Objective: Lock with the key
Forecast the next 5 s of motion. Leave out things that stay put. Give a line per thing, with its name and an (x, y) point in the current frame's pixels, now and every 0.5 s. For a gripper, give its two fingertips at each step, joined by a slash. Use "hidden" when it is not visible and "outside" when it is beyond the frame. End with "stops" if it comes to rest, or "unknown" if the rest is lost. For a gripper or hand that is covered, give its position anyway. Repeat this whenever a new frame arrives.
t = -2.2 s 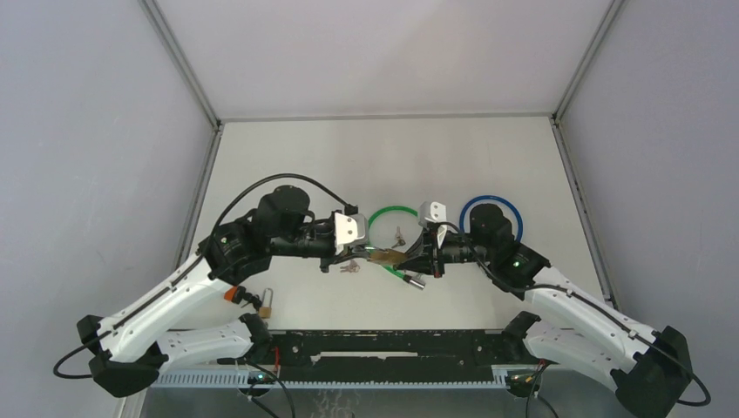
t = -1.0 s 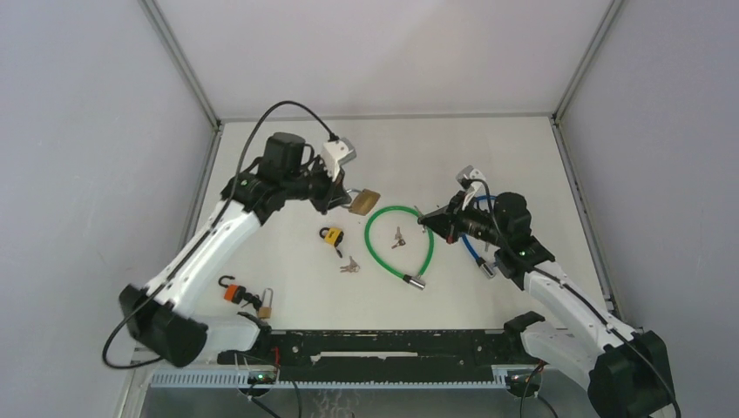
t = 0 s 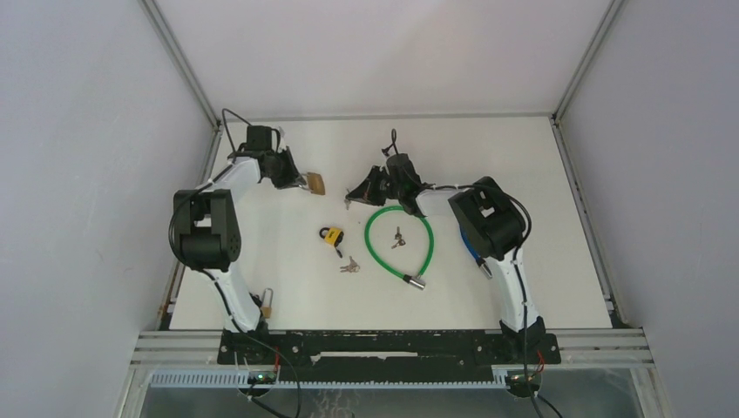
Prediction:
large brass padlock: (311, 182) (310, 196) stops
orange and black padlock: hidden hidden (233, 291) hidden hidden hidden hidden hidden hidden (346, 209) hidden
black-headed keys: (252, 301) (252, 301) (252, 301) (252, 301) (252, 301) hidden hidden hidden hidden (356, 224) hidden
robot's left gripper: (305, 184)/(305, 184) (294, 209)/(302, 204) (275, 203)/(302, 192) (233, 237)/(256, 260) (225, 284)/(233, 312) (237, 283)/(236, 310) (235, 285)/(233, 302) (242, 266)/(243, 278) (283, 202)/(285, 217) (339, 197)/(339, 209) (342, 191)/(343, 202)
robot's right gripper: (350, 195)/(350, 195) (352, 196)/(356, 199) (348, 181)/(369, 186) (346, 201)/(373, 191) (349, 224)/(377, 211) (358, 225)/(388, 212) (359, 224)/(389, 211) (361, 219)/(392, 207) (401, 194)/(429, 194) (370, 203)/(389, 198) (345, 209)/(361, 198)

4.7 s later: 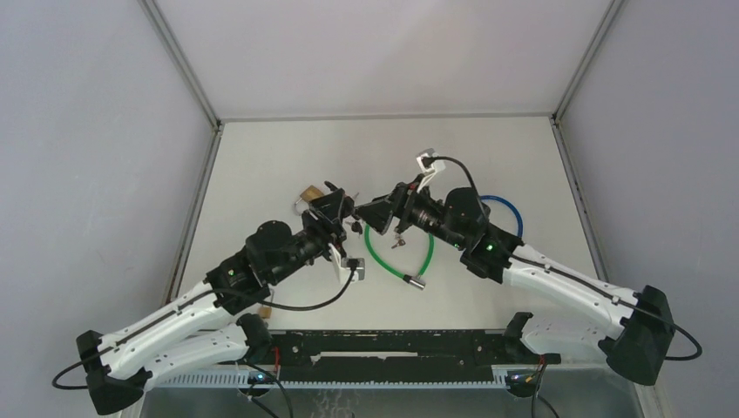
orange and black padlock: (346, 209) hidden hidden hidden (378, 239) (379, 239) (383, 239) (385, 232) (391, 210) (402, 206) (412, 201)
robot's left gripper: (344, 194)/(344, 206) (341, 189)/(343, 200) (339, 189)/(341, 201) (340, 190)/(346, 221) (340, 207)/(348, 238) (361, 238)/(362, 252) (368, 243)/(368, 243) (378, 243)/(378, 243) (385, 209)/(385, 209) (401, 210)/(401, 210) (408, 207)/(408, 207)
robot's right gripper: (355, 209)/(372, 201) (335, 212)/(352, 198) (333, 200)/(337, 197) (347, 201)/(352, 197) (387, 229)/(387, 222) (386, 243)/(384, 234) (388, 246)/(386, 236) (387, 239)/(385, 229) (389, 210)/(390, 200) (398, 197)/(399, 186) (409, 197)/(412, 188)

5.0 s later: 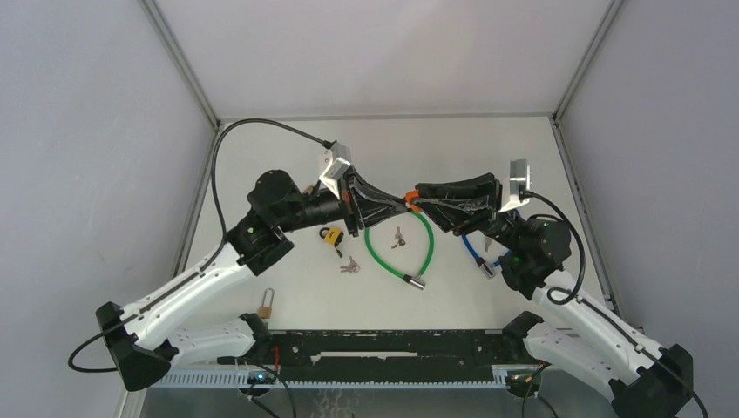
orange and black padlock: (412, 201) (406, 204) (405, 203) (415, 184) (413, 191) (408, 191) (408, 182) (408, 185) (412, 179) (422, 174) (432, 172)
black-headed keys: hidden hidden hidden hidden hidden hidden (427, 199) (426, 203) (429, 199) (438, 195) (445, 192)
robot's left gripper: (408, 207)/(408, 207) (399, 209)/(399, 209) (396, 210)/(396, 210) (411, 184)/(411, 184) (405, 194)/(405, 194) (402, 195)/(402, 195) (403, 182)/(403, 182) (401, 192)/(401, 192) (413, 183)/(413, 183) (427, 173)/(427, 173) (441, 170)/(441, 170)
robot's right gripper: (409, 197)/(412, 188) (405, 205)/(407, 195) (401, 206)/(403, 197) (414, 183)/(417, 174) (410, 195)/(412, 186) (404, 193)/(405, 183) (403, 185)/(405, 175) (400, 192)/(400, 181) (407, 180)/(407, 169) (416, 171)/(416, 160) (427, 163)/(428, 150)

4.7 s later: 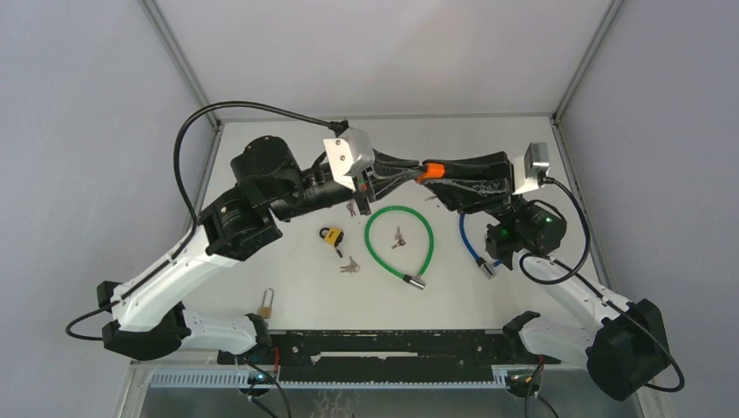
orange and black padlock: (428, 172) (436, 171) (444, 170) (444, 178) (443, 183) (431, 189) (421, 202) (414, 214) (408, 208) (412, 170) (421, 160)
black-headed keys: (442, 193) (448, 191) (455, 190) (457, 199) (458, 204) (449, 208) (443, 219) (439, 230) (436, 224) (440, 187) (449, 179)
robot's left gripper: (430, 176)/(430, 176) (443, 171)/(443, 171) (446, 178)/(446, 178) (445, 182)/(445, 182) (448, 191)/(448, 191) (435, 189)/(435, 189) (410, 187)/(412, 221) (372, 220)/(375, 253) (378, 217)/(385, 246) (386, 151)/(387, 179) (398, 141)/(403, 168)
robot's right gripper: (419, 172)/(420, 160) (427, 163)/(428, 149) (428, 169)/(428, 155) (429, 177)/(430, 163) (430, 186)/(431, 173) (424, 194)/(426, 182) (420, 200)/(423, 191) (414, 221)/(415, 211) (409, 223)/(410, 214) (414, 173)/(417, 165) (424, 165)/(426, 157)

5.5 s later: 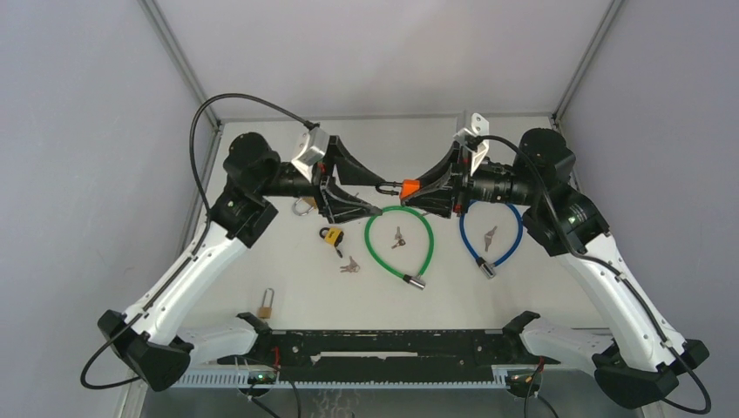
black-headed keys: (435, 208) (433, 207) (428, 212) hidden (433, 209) hidden (431, 208) (431, 207) (431, 201) (431, 179) (431, 181)
robot's left gripper: (386, 184)/(383, 210) (385, 188)/(382, 213) (387, 190)/(387, 191) (393, 199)/(393, 203) (385, 171)/(385, 188) (386, 187)/(386, 202) (389, 194)/(389, 200) (391, 190)/(391, 197) (391, 189)/(391, 189) (385, 179)/(385, 179) (385, 179)/(385, 179)
robot's right gripper: (404, 197)/(406, 187) (401, 197)/(404, 187) (400, 201)/(402, 191) (401, 200)/(403, 190) (404, 199)/(406, 189) (402, 199)/(404, 189) (401, 198)/(403, 188) (401, 198)/(403, 188) (401, 195)/(403, 184) (415, 197)/(418, 161) (408, 185)/(407, 162)

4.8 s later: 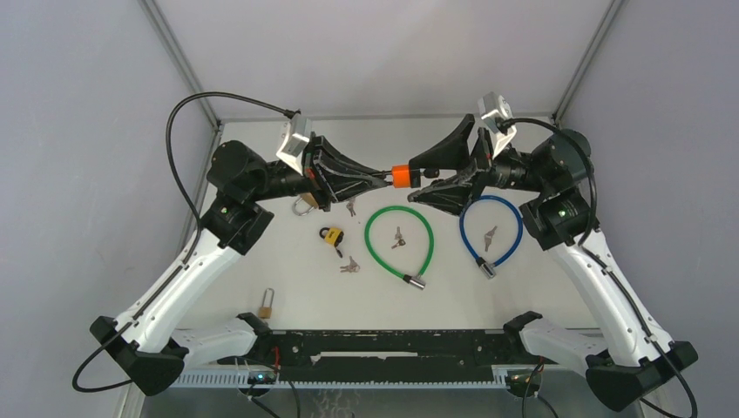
orange and black padlock: (397, 177) (397, 177) (399, 173) (401, 170) (403, 170) (403, 170) (410, 156) (418, 145) (422, 147) (419, 147) (410, 136)
robot's left gripper: (385, 179)/(385, 179) (385, 180)/(385, 180) (385, 179)/(385, 179) (379, 170)/(381, 187) (378, 168)/(380, 182) (386, 175)/(386, 175) (397, 167)/(397, 167) (414, 154)/(414, 154) (418, 159)/(418, 159) (410, 149)/(410, 149) (400, 137)/(400, 137)
robot's right gripper: (411, 193)/(410, 161) (405, 183)/(404, 164) (402, 179)/(402, 174) (412, 171)/(413, 164) (412, 174)/(413, 167) (411, 176)/(411, 168) (413, 169)/(413, 161) (416, 143)/(418, 135) (420, 147)/(424, 140) (418, 154)/(421, 147) (405, 141)/(408, 135)

